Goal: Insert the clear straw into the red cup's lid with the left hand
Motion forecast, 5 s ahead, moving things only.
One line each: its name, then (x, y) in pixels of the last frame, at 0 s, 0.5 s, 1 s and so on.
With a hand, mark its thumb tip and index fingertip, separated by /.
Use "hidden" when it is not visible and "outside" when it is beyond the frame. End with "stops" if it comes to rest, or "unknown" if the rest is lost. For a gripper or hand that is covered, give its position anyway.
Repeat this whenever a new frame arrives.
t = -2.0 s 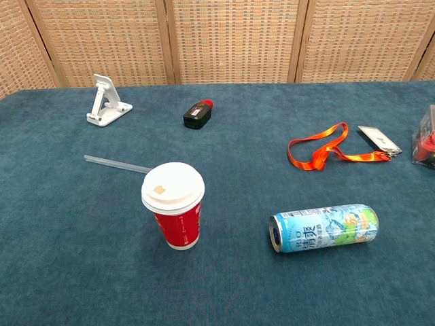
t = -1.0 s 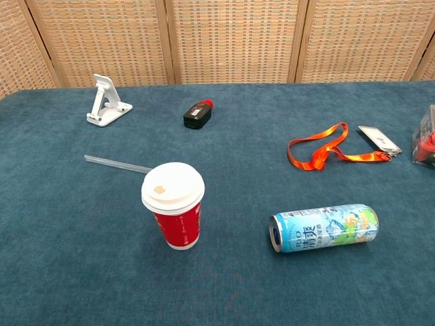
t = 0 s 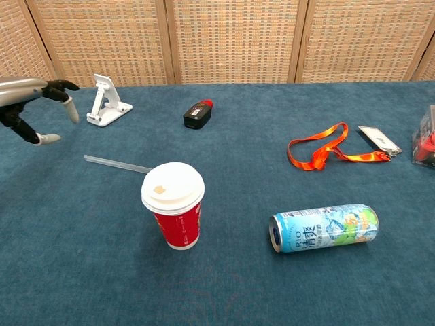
clear plastic straw: (124, 166) (124, 166) (124, 166) (124, 166) (124, 166) (124, 166) (122, 168) (123, 140) (143, 82) (160, 60) (161, 79)
left five-fingered robot hand: (59, 138)/(76, 122) (90, 147)/(101, 135) (100, 160)/(111, 149) (112, 164)/(123, 154) (117, 170)/(126, 160) (120, 173)/(129, 163) (116, 170)/(122, 166) (119, 141)/(126, 136) (139, 87)/(146, 83) (154, 56)/(168, 50) (156, 90)/(170, 83)

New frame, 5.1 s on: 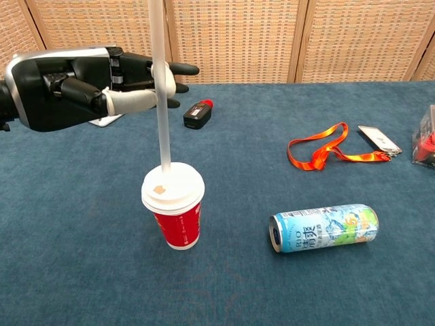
clear plastic straw: (161, 84) (163, 95) (166, 106) (161, 108) (163, 116) (167, 122) (171, 121) (167, 121) (164, 135) (164, 165) (163, 199)
left five-fingered robot hand: (156, 98)/(170, 92) (159, 112)/(172, 106) (161, 122)/(174, 116) (157, 123)/(170, 117) (158, 130)/(171, 123) (162, 135)/(174, 128) (165, 136)/(178, 129) (161, 136)/(174, 129) (159, 146)/(171, 139) (156, 147)/(176, 127) (152, 139)/(184, 94)

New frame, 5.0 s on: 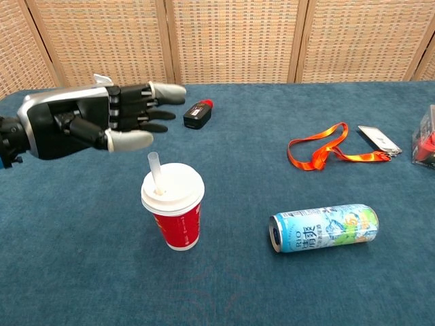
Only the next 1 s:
left five-fingered robot hand: (152, 139)/(184, 94) (158, 87)/(192, 46) (139, 93)/(164, 42)

